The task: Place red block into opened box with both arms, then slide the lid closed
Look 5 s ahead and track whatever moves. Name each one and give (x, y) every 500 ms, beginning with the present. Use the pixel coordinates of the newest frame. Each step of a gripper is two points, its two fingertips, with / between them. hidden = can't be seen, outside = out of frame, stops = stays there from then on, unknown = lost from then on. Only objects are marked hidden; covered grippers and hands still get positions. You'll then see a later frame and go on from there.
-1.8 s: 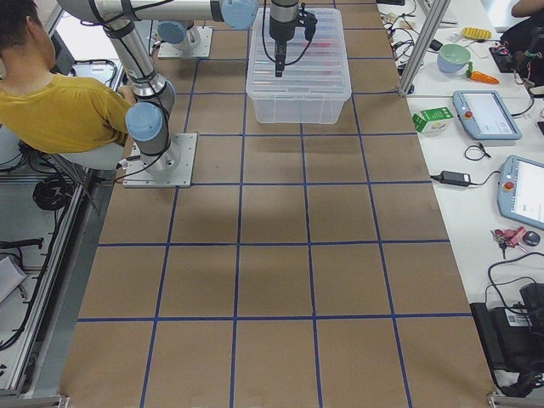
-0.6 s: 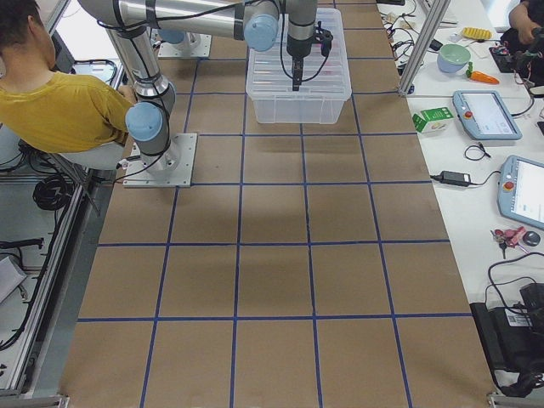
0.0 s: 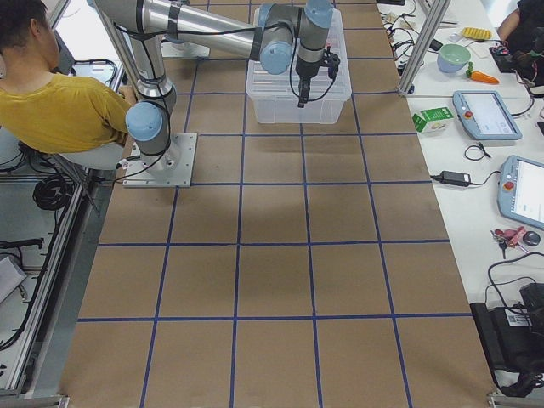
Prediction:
clear plastic box lid: (298, 52) (298, 52) (298, 52) (298, 52) (299, 54) (299, 59) (300, 64) (301, 69) (301, 75) (302, 79) (302, 80)
robot's left gripper: outside outside outside outside (301, 0)/(290, 6) (299, 9)/(287, 13) (299, 13)/(288, 17) (299, 15)/(289, 19) stops
robot's right gripper: (302, 88)/(301, 106) (299, 92)/(298, 110) (298, 89)/(297, 108) (297, 93)/(297, 112) (298, 98)/(298, 117) (299, 103)/(300, 121) (300, 110)/(302, 129) (302, 117)/(304, 136) (302, 124)/(305, 144) (302, 128)/(305, 148) (301, 129)/(305, 149)

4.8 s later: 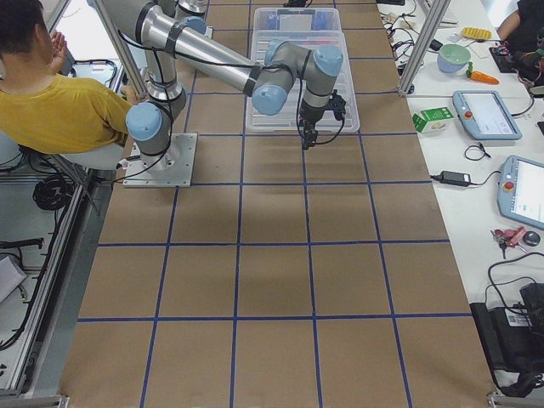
robot's left gripper: (296, 18)/(290, 21) (298, 18)/(288, 21) (295, 19)/(287, 22) (296, 13)/(292, 15) outside outside (298, 10)/(297, 13) (296, 20)/(295, 24) (291, 25)/(291, 29) (293, 20)/(292, 28) (299, 2)/(299, 12)
robot's right gripper: (301, 129)/(305, 149) (303, 126)/(306, 146) (300, 112)/(303, 131) (289, 93)/(289, 112) (282, 86)/(282, 106) (282, 88)/(281, 107) (280, 89)/(280, 108) (278, 90)/(277, 109) stops

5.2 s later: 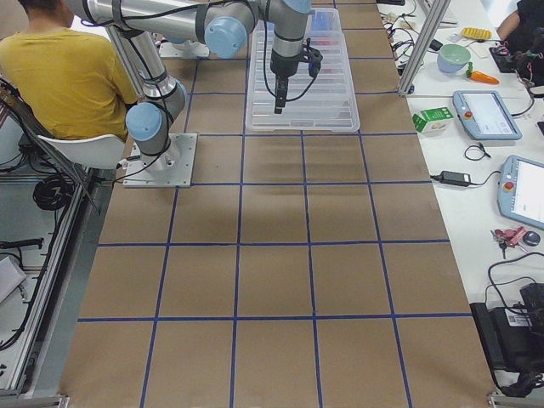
clear plastic box lid: (302, 80) (302, 80) (302, 80) (302, 79) (302, 76) (302, 74) (301, 69) (301, 61) (300, 56) stops
robot's left gripper: outside/(299, 4) outside outside outside stops
robot's right gripper: (279, 94)/(278, 113) (289, 113)/(288, 132) (284, 133)/(282, 153) (286, 132)/(284, 153) (285, 132)/(284, 153) (282, 130)/(280, 151) (285, 120)/(284, 139) (285, 111)/(284, 130) (285, 105)/(284, 123) (284, 101)/(283, 119) (289, 97)/(288, 115)

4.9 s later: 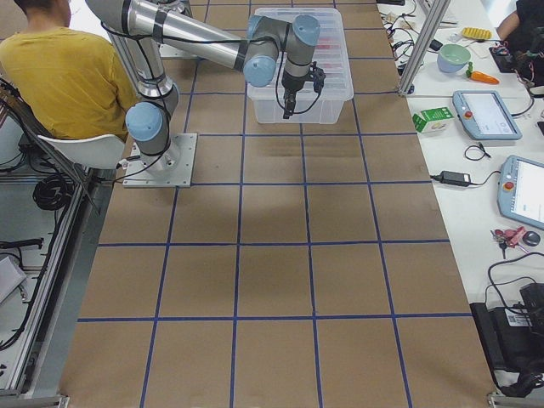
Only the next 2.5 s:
robot's right gripper: (286, 99)/(286, 118) (290, 79)/(289, 98) (280, 62)/(280, 80) stops

